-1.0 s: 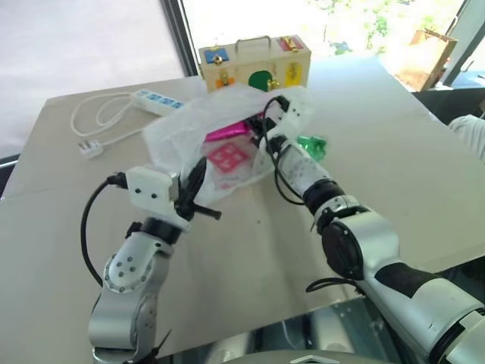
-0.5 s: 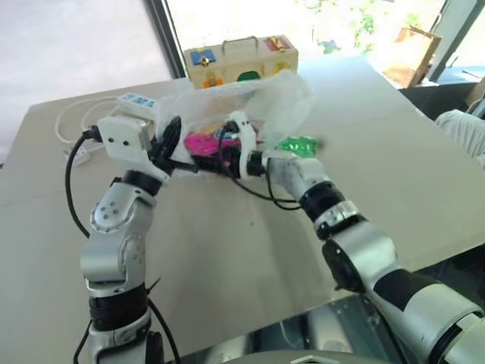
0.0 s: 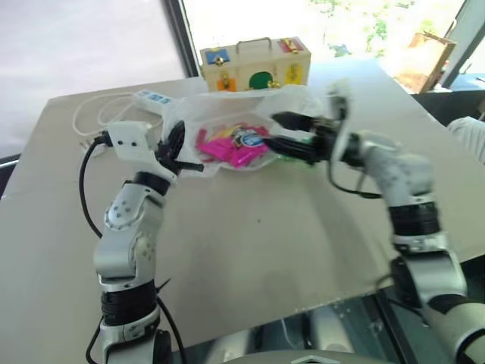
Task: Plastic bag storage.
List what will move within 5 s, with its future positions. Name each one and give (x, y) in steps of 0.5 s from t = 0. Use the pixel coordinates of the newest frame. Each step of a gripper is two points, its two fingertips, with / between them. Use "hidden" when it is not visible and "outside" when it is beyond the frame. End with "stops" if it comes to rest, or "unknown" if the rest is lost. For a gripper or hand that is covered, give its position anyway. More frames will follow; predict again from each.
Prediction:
white plastic bag: (241, 127) (241, 125) (237, 127) (239, 130) (244, 134) (245, 137) (242, 136) (250, 138) (254, 138) (251, 137) (254, 119)
pink snack packet: (235, 146) (239, 145) (236, 145) (238, 146) (242, 148) (241, 148) (242, 152) (243, 151) (245, 153) (242, 151) (249, 134)
green plastic bottle: (302, 149) (303, 149) (299, 149) (301, 151) (288, 150) (259, 145) (242, 143) (246, 138) (255, 141) (252, 139) (252, 139)
left gripper: (183, 121)/(180, 123) (186, 116)/(183, 118) (184, 126)/(181, 128) (177, 131)/(174, 133) (185, 133)/(182, 135) (202, 134)/(199, 136) (212, 134)/(209, 136) (209, 134)/(206, 136) (203, 138)/(200, 140) (203, 139)/(200, 142) (196, 121)/(192, 123)
right gripper: (262, 140)/(271, 116) (302, 158)/(309, 131) (298, 161)/(305, 137) (297, 161)/(302, 142) (285, 161)/(291, 142) (260, 159)/(268, 141) (233, 122)/(232, 115) (247, 157)/(262, 131) (296, 136)/(317, 116) (294, 157)/(298, 157) (302, 135)/(305, 132)

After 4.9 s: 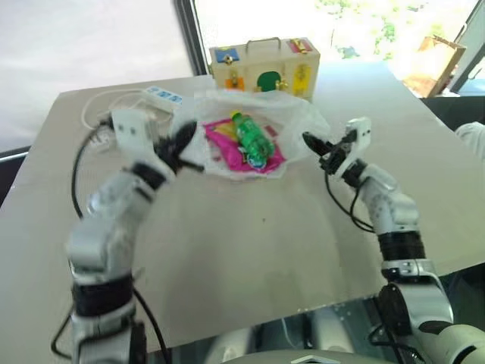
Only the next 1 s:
white plastic bag: (250, 133) (271, 61) (263, 85)
pink snack packet: (243, 146) (273, 83) (264, 112)
left gripper: (196, 121)/(192, 123) outside (185, 149)/(173, 143)
right gripper: (302, 135)/(305, 132) outside (352, 215)/(355, 197)

